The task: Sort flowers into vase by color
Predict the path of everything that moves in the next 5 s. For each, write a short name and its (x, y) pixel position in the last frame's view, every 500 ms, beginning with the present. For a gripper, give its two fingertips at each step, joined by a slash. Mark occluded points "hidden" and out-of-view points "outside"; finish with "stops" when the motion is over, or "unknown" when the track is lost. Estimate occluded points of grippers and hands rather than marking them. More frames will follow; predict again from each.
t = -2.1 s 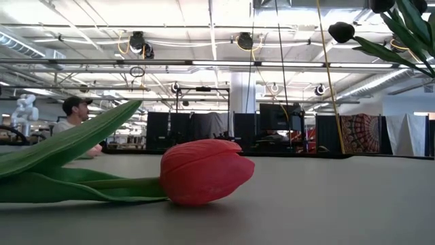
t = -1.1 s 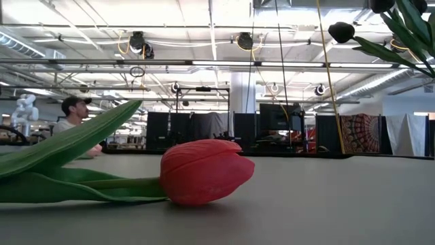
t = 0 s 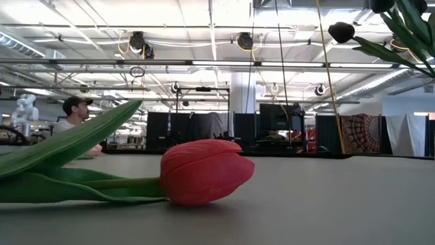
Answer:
red tulip with green leaves: hidden hidden hidden hidden hidden (12, 10) (29, 12) (35, 15) stops

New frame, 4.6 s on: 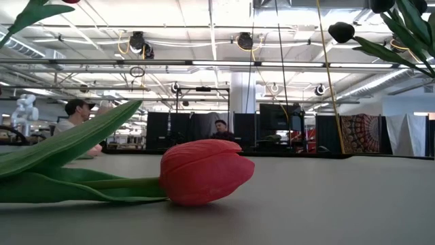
robot's left gripper: outside outside outside outside outside outside outside (137, 37)/outside (109, 93)/(84, 64) (68, 112)/(23, 84) (92, 104)/(52, 73)

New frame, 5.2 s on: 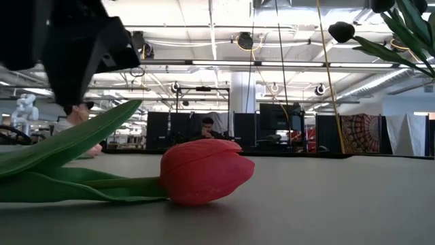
red tulip with green leaves: (122, 170) (124, 171) (125, 171) (126, 161) (124, 106) (113, 54) (69, 22) (53, 27) (73, 14) hidden hidden
robot's left gripper: (65, 102)/(12, 64) (41, 173)/outside (26, 213)/outside (16, 214)/outside outside (52, 80)/(49, 78) outside outside outside outside outside

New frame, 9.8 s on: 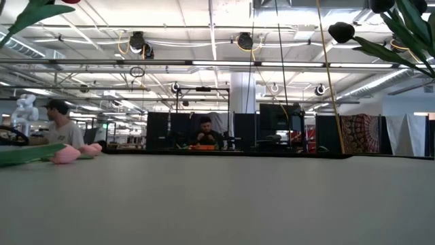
red tulip with green leaves: (2, 5) (3, 8) (9, 12) (12, 14) stops
robot's left gripper: outside outside outside outside outside outside outside outside (92, 11)/(99, 8) (77, 40)/(86, 39) (72, 77)/(79, 77)

